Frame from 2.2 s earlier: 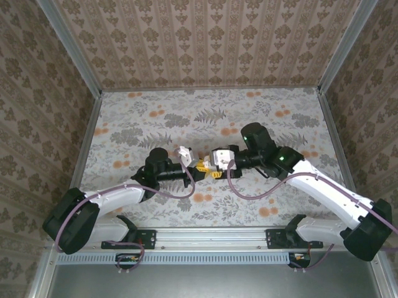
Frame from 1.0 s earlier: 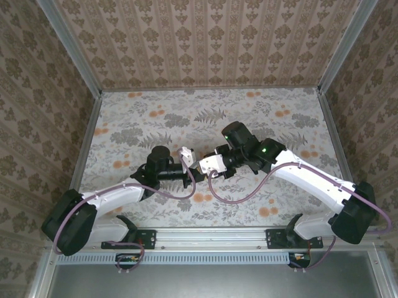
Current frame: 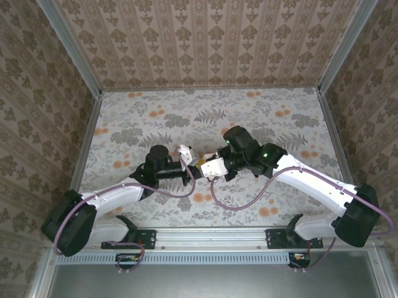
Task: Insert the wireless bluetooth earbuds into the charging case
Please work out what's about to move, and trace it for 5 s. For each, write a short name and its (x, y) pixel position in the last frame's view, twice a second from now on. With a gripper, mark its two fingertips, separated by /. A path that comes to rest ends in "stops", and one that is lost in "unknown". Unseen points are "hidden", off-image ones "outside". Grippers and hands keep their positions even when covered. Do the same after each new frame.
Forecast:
robot's left gripper: (208, 165)/(209, 168) (205, 159)/(207, 162) (202, 159)/(204, 161) stops
robot's right gripper: (208, 170)/(207, 166) (213, 160)/(213, 154) (240, 145)/(247, 142) (286, 158)/(295, 163) (285, 161)/(293, 166) (280, 161)/(286, 164) (280, 158)/(290, 163) (285, 163)/(294, 167) (279, 165)/(287, 168) (272, 168)/(279, 170) (273, 164)/(282, 168)

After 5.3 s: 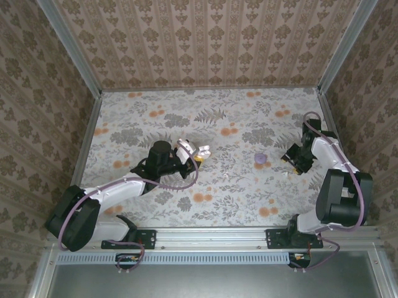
white earbud: (285, 173) (285, 173) (286, 173) (285, 173) (279, 172) (274, 170) (274, 170) (274, 170) (274, 171) (274, 174) (275, 175)
robot's right gripper: (285, 163)/(292, 170) (286, 166)/(292, 174) (285, 171)/(290, 178) (286, 173)/(289, 178) (281, 171)/(286, 177) (272, 167)/(278, 172) (272, 163)/(278, 167) (268, 160)/(273, 164) (267, 164)/(272, 168) (264, 169)/(270, 173) (272, 165)/(277, 171)

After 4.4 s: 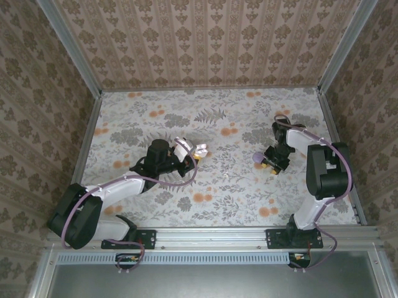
white charging case: (201, 150) (201, 150) (200, 150) (198, 148) (198, 148) (197, 148) (202, 152) (207, 153) (211, 151) stops
white earbud: (274, 173) (275, 175) (275, 175) (275, 175) (275, 175) (275, 175) (260, 166) (244, 158) hidden hidden hidden
robot's left gripper: (198, 155)/(199, 158) (198, 155)/(199, 158) (197, 156)/(199, 158) (195, 153)/(197, 155) (195, 153)/(197, 155) (195, 153)/(197, 155) (200, 158)/(201, 160) (204, 161)/(205, 163) (209, 155)/(210, 158) stops
robot's right gripper: (265, 168)/(271, 172) (267, 168)/(273, 172) (276, 169)/(280, 176) (275, 172)/(279, 179) (275, 173)/(278, 178) (275, 174)/(278, 178) (262, 163)/(265, 166) (239, 146)/(243, 148) (223, 143)/(227, 142) (213, 144)/(217, 144) (209, 145)/(213, 144)

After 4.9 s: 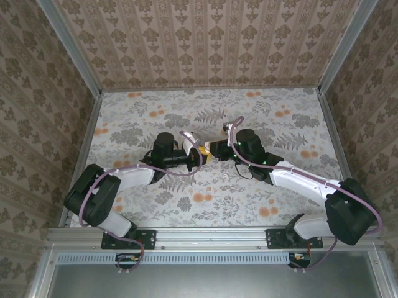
white charging case: (211, 148) (211, 146) (209, 148) (207, 150) (203, 151) (196, 152) (189, 152) stops
white earbud: hidden hidden hidden (205, 153) (201, 153) (195, 154) (189, 154) stops
robot's left gripper: (210, 153)/(211, 155) (210, 151)/(211, 153) (210, 150)/(211, 152) (207, 155)/(208, 157) (196, 155)/(198, 157) (189, 158)/(191, 160) (184, 157)/(187, 159) stops
robot's right gripper: (210, 145)/(213, 144) (208, 145)/(211, 144) (206, 146)/(214, 144) (215, 138)/(224, 136) (228, 155)/(236, 146) (233, 173)/(230, 163) (229, 177)/(223, 169) (228, 177)/(222, 171) (228, 177)/(222, 172) (227, 176)/(224, 173) (222, 171)/(220, 168)

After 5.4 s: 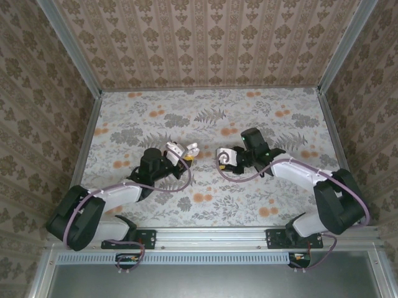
white charging case: (192, 150) (201, 148) (204, 145) (206, 143) (205, 142) (205, 141) (205, 140) (206, 141) (210, 144) (214, 150) (214, 151)
white earbud: (191, 152) (200, 151) (203, 148) (204, 145) (204, 144) (204, 144) (203, 143) (204, 144) (207, 148) (211, 153) (212, 153)
white earbud: hidden (221, 147) (217, 139) (214, 135) (212, 135) (211, 137) (209, 139) (210, 141) (213, 146) (218, 152) (218, 153)
robot's left gripper: (190, 155)/(192, 157) (199, 153)/(201, 156) (205, 150)/(207, 153) (205, 148)/(207, 150) (205, 146)/(207, 149) (204, 145)/(207, 148) (204, 145)/(207, 148) (204, 145)/(207, 148) (208, 150)/(209, 153) (212, 154)/(213, 158) (213, 155)/(214, 159)
robot's right gripper: (219, 165)/(219, 161) (220, 149)/(222, 146) (217, 138)/(220, 135) (212, 137)/(214, 135) (211, 137)/(213, 135) (210, 138)/(213, 136) (208, 140)/(212, 136) (207, 142)/(213, 135) (227, 148)/(238, 133) (224, 163)/(230, 145) (216, 161)/(217, 143)

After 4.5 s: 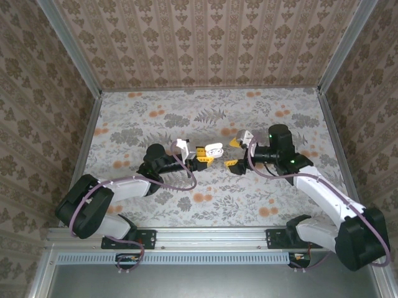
white charging case: (214, 150) (214, 151) (215, 151) (216, 154) (215, 156) (217, 160) (220, 165) stops
robot's left gripper: (212, 154)/(213, 158) (213, 155)/(214, 159) (212, 153)/(213, 157) (213, 156)/(214, 160) (214, 157)/(214, 161) (199, 146)/(208, 161) (163, 146)/(181, 151) (158, 148)/(177, 152) (139, 138)/(161, 140) (109, 142)/(132, 138) (116, 146)/(138, 144)
robot's right gripper: (224, 163)/(230, 145) (215, 161)/(217, 143) (222, 164)/(221, 147) (221, 162)/(222, 147) (218, 157)/(218, 153) (223, 161)/(224, 158) (222, 164)/(224, 163) (222, 164)/(226, 164) (228, 153)/(237, 152) (257, 144)/(278, 141) (262, 143)/(283, 141)

